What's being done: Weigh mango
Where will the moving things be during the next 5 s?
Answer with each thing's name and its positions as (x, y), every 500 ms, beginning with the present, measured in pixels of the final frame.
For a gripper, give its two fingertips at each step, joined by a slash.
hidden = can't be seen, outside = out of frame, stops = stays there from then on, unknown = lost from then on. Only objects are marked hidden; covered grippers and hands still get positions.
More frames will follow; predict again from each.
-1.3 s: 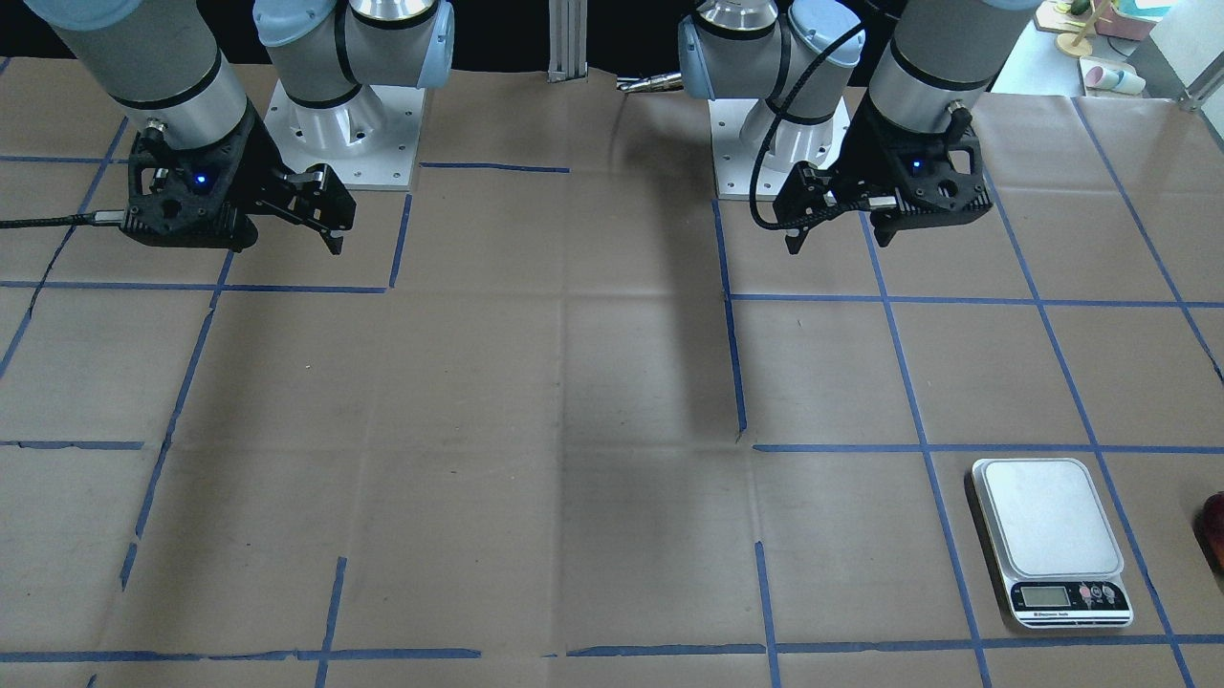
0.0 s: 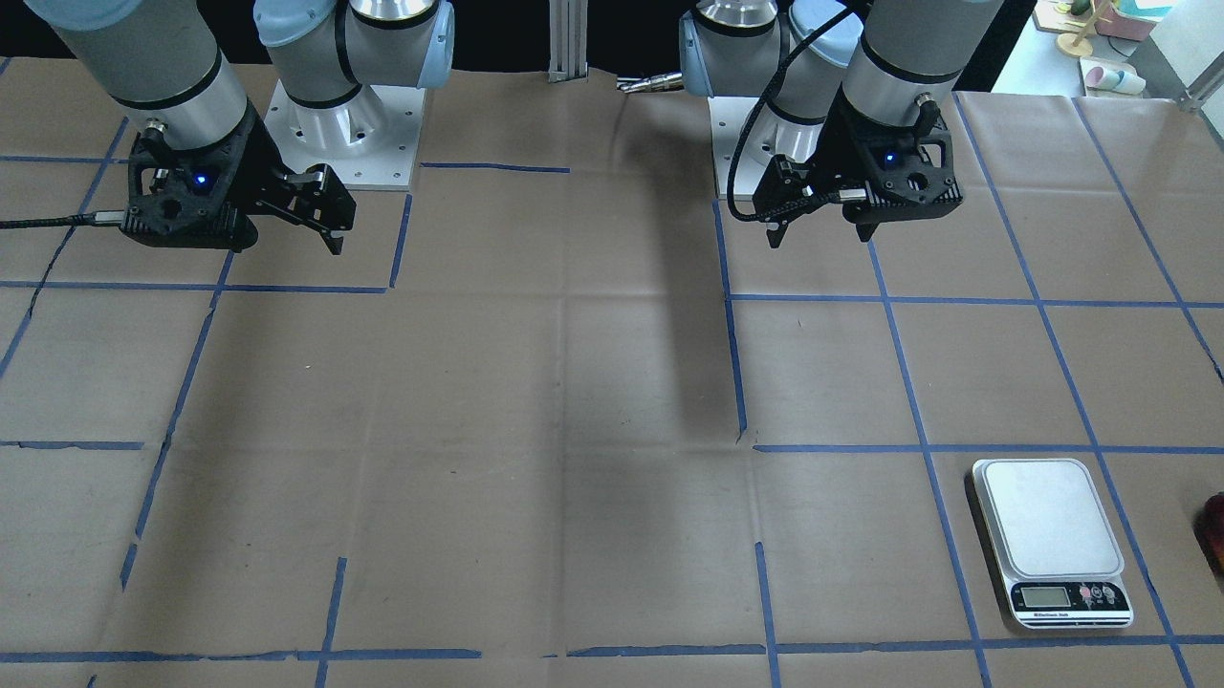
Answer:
red and yellow mango: (1220, 537) (1220, 537) (1220, 537) (1220, 537) (1220, 537) (1221, 535) (1222, 533) (1183, 521) (1136, 505) (1085, 513) (1058, 511)
robot's left gripper: (856, 237)/(776, 243) (896, 248)/(816, 258) (1048, 294)/(976, 312) (1202, 409)/(1135, 426) outside/(1219, 505) outside/(1220, 535) outside/(1211, 555) outside (1167, 523)/(1122, 520) (1092, 525)/(1047, 520) (1066, 522)/(1019, 517)

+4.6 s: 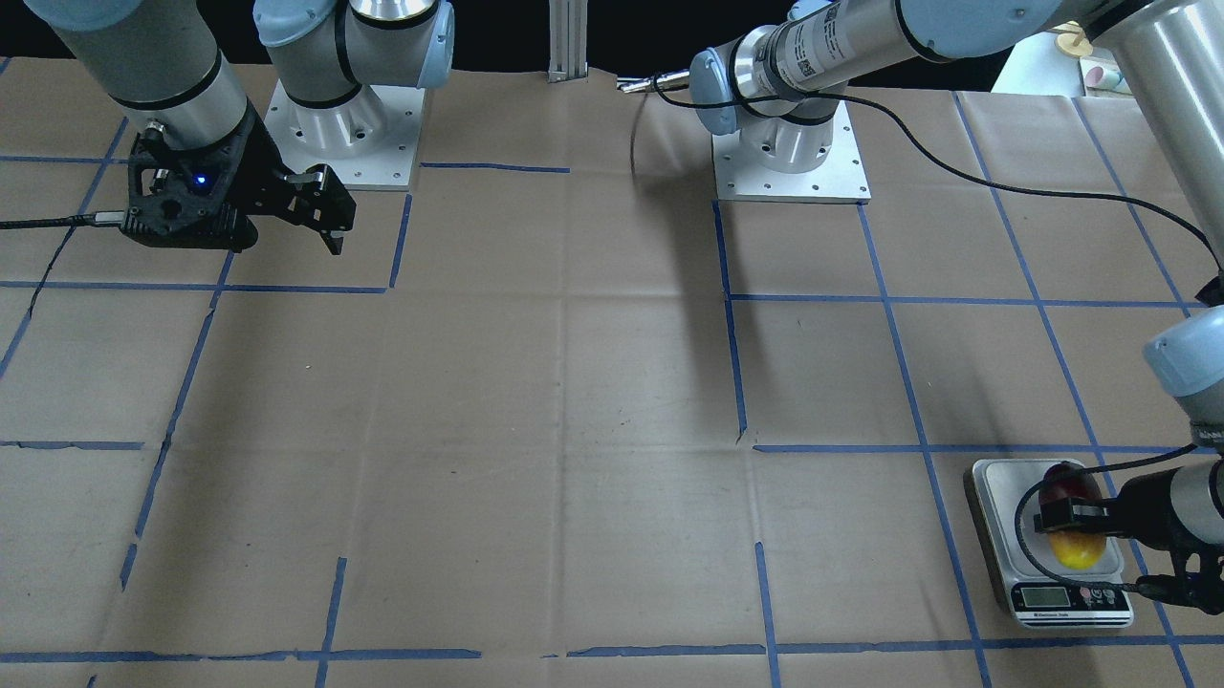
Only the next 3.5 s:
robot's left gripper: (1081, 527)/(1037, 522) (1070, 522)/(1018, 516) (1125, 493)/(1053, 485) (1091, 382)/(1003, 378) (930, 249)/(835, 250) (879, 212)/(789, 214) (879, 218)/(788, 220) (881, 239)/(791, 241)

